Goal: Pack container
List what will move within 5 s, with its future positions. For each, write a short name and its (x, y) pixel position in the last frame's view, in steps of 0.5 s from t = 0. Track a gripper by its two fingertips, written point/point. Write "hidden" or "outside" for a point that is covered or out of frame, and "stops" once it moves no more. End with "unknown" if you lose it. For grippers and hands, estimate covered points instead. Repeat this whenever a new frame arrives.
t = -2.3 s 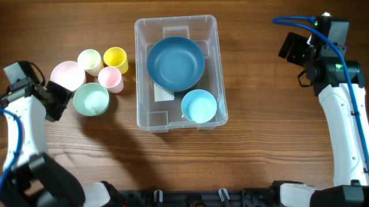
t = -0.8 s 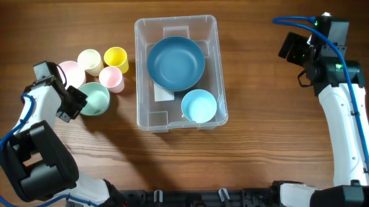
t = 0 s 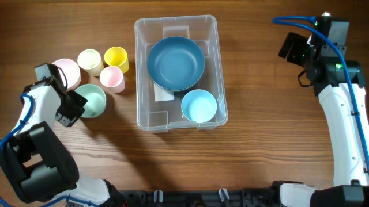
mint green bowl: (89, 101) (129, 84) (169, 67) (188, 78) (201, 95) (201, 102) stops
robot's left gripper: (80, 116)/(80, 116) (67, 106)/(67, 106) (140, 61)/(140, 61) (191, 88)/(191, 88) (183, 93)/(183, 93) (170, 90)/(185, 91) (139, 78)/(140, 78) (171, 91)/(171, 91) (177, 89)/(184, 90) (178, 85)/(183, 86) (179, 92)/(192, 96)

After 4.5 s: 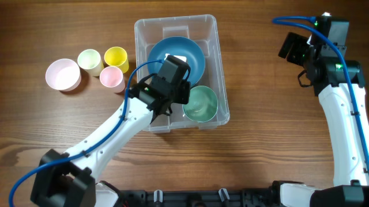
mint green bowl: (200, 103) (200, 103) (200, 103) (200, 103) (200, 103) (200, 102) (203, 104) (201, 106) (189, 107) (184, 108) (179, 109)
clear plastic bin: (181, 73) (181, 73) (181, 73) (181, 73) (181, 73) (181, 73) (181, 73) (181, 74) (171, 75) (168, 75) (165, 76)
robot's left gripper: (178, 85)/(183, 86) (179, 92)/(192, 96) (181, 95)/(193, 99) (182, 96)/(190, 98) (185, 98)/(185, 98) (183, 96)/(183, 96) (187, 100)/(187, 100) (180, 98)/(194, 103) (136, 79)/(151, 76) (74, 83)/(81, 72) (101, 80)/(101, 80)

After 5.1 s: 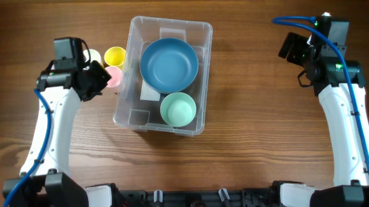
mint green bowl: (178, 109) (194, 107) (203, 106) stops
pale pink bowl: (63, 75) (63, 75) (63, 75) (63, 75) (63, 75) (63, 75) (63, 75) (58, 70) (49, 62) (59, 48) (149, 66)
clear plastic bin: (165, 76) (177, 76) (184, 76) stops
large dark blue bowl: (169, 66) (176, 66) (180, 66) stops
robot's left gripper: (103, 81)/(103, 81) (124, 80)/(124, 80) (128, 79)/(131, 77) (91, 80)/(91, 80) (46, 96)/(56, 77) (55, 96)/(61, 80) (61, 97)/(65, 84) (62, 94)/(64, 89) (50, 98)/(50, 98) (51, 63)/(51, 62) (153, 66)/(153, 66)

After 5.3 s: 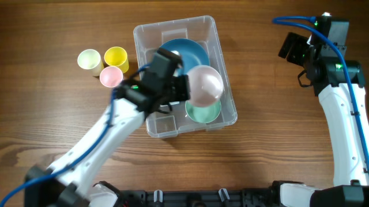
pale pink bowl: (203, 86) (204, 105) (204, 105) (204, 105) (204, 105) (203, 105) (201, 104) stops
robot's left gripper: (186, 88)/(186, 88) (177, 92)/(200, 91) (151, 78)/(151, 77) (146, 119)/(146, 119) (167, 142)/(167, 142) (168, 143)/(168, 143) (166, 137)/(166, 137) (163, 134)/(163, 134) (166, 122)/(166, 122) (93, 84)/(98, 79) (79, 77)/(87, 67)

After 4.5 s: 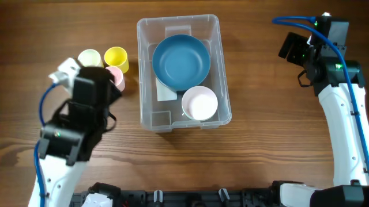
pink cup: (112, 79) (112, 79) (112, 79) (112, 79) (113, 79) (116, 79) (123, 77) (137, 81) (169, 101) (167, 104) (166, 109)
robot's left gripper: (93, 84)/(98, 79) (79, 77)/(87, 67) (97, 81)/(101, 74) (102, 83)/(109, 74) (104, 88)/(111, 80) (106, 86)/(107, 86) (100, 89)/(100, 89) (135, 83)/(135, 83) (158, 105)/(158, 105) (157, 107)/(158, 106) (158, 98)/(163, 97)

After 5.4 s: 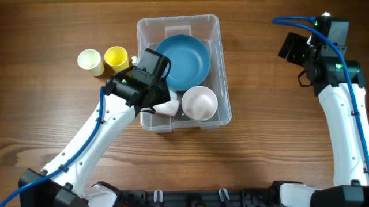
robot's left gripper: (152, 94)/(160, 92) (153, 88)/(162, 87) (157, 85)/(166, 86) (155, 86)/(162, 86) (159, 87)/(160, 87) (156, 85)/(156, 85) (153, 87)/(153, 87) (153, 90)/(153, 90) (156, 91)/(156, 91) (156, 91)/(156, 91) (156, 88)/(156, 88)

